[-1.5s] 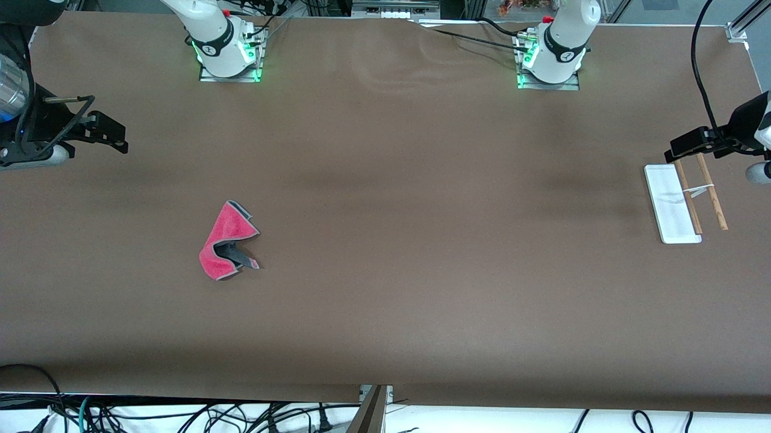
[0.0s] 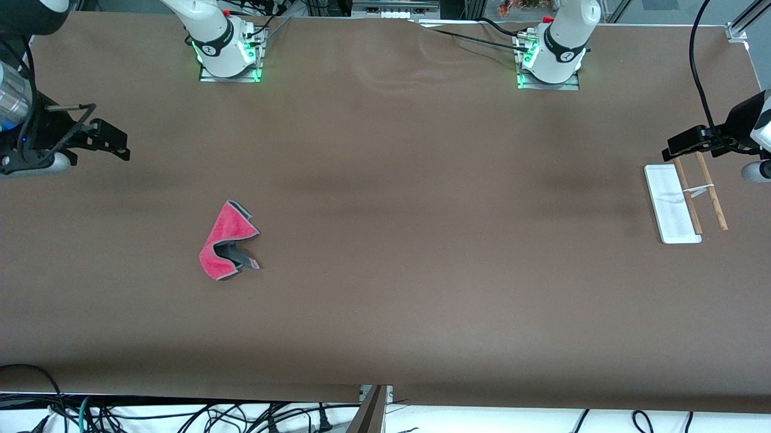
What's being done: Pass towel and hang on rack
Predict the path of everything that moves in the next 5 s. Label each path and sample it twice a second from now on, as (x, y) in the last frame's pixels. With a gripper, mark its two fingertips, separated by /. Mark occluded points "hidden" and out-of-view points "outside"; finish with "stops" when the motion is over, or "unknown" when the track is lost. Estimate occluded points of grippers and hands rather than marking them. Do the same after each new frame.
pink and grey towel: (229, 241) (229, 241) (229, 241) (229, 241) (229, 241) (230, 246) (232, 252) (256, 258) (339, 243) (404, 208) (441, 177)
robot's left gripper: (665, 156)/(709, 152) (665, 156)/(709, 152) (665, 156)/(709, 152) (665, 156)/(709, 152) (665, 156)/(709, 152) (665, 156)/(709, 152) (665, 156)/(709, 152) (666, 156)/(710, 152) (666, 156)/(710, 151) (665, 156)/(709, 152) (654, 169)/(697, 166)
robot's right gripper: (77, 161)/(126, 157) (110, 207)/(153, 203) (170, 251)/(208, 245) (195, 265)/(229, 261) (192, 259)/(223, 256) (207, 253)/(214, 252) (209, 259)/(209, 259) (229, 254)/(229, 254) (339, 218)/(340, 218) (416, 167)/(417, 167) (434, 156)/(435, 155)

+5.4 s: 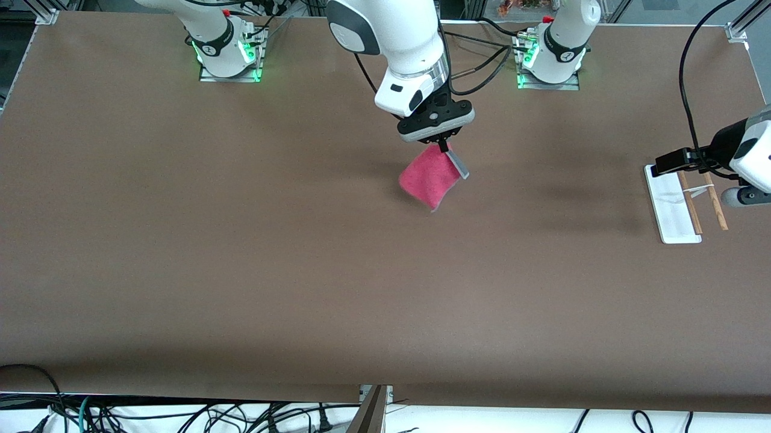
pink and grey towel: (432, 177) (435, 179) (448, 173) (446, 175) (444, 176) (442, 177) (441, 177) (455, 179) (508, 197) (554, 200) (654, 198)
robot's left gripper: (653, 172)/(695, 168) (604, 182)/(636, 188) (529, 184)/(553, 200) (487, 159)/(506, 188) (459, 149)/(471, 180) (450, 150)/(462, 180) (451, 166)/(455, 175) (475, 185)/(476, 186) (509, 188)/(510, 189) (580, 186)/(580, 187) (679, 182)/(679, 183)
robot's right gripper: (443, 149)/(444, 149) (445, 148)/(446, 148) (447, 148)/(447, 148) (447, 149)/(447, 149) (447, 149)/(447, 149) (447, 149)/(447, 149) (447, 149)/(448, 149) (447, 150)/(448, 150) (432, 158)/(454, 151) (364, 205)/(408, 196) (233, 249)/(280, 242)

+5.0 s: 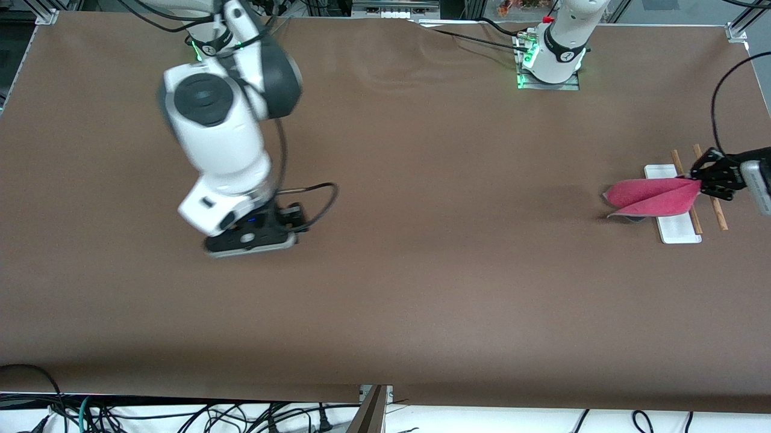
pink and grey towel: (652, 198) (685, 194) (694, 191) (696, 188) (692, 188) stops
robot's left gripper: (674, 182)/(674, 183) (718, 180)/(719, 181) (719, 175)/(719, 176) (725, 181)/(726, 182) (725, 182)/(732, 193) (745, 195)/(764, 224) (755, 208)/outside (738, 204)/outside (664, 199)/(706, 206) (637, 174)/(684, 174) (642, 161)/(687, 154)
robot's right gripper: (245, 246)/(291, 240) (89, 236)/(140, 234) (68, 171)/(121, 170) (43, 143)/(93, 144) (42, 146)/(92, 146) (45, 149)/(94, 149) (45, 149)/(94, 149) (46, 149)/(95, 149) (46, 151)/(95, 151) (42, 158)/(93, 155) (41, 162)/(92, 159)

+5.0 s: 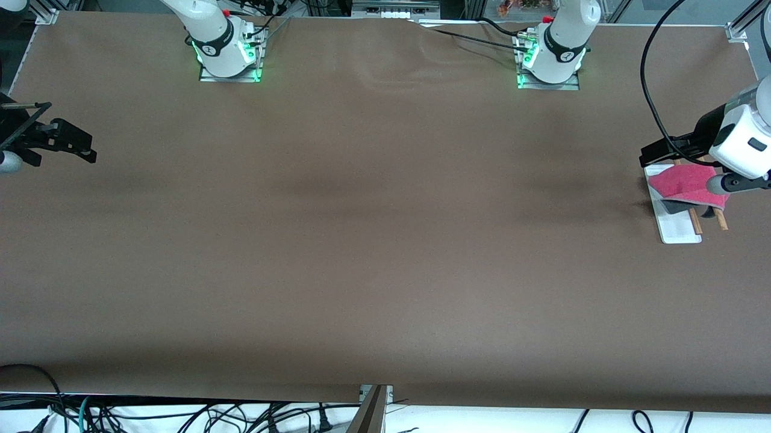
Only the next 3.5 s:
robot's left gripper: (643, 162)/(688, 154) (647, 162)/(691, 154) (644, 163)/(689, 155) (652, 164)/(697, 157) (656, 165)/(701, 157) stops

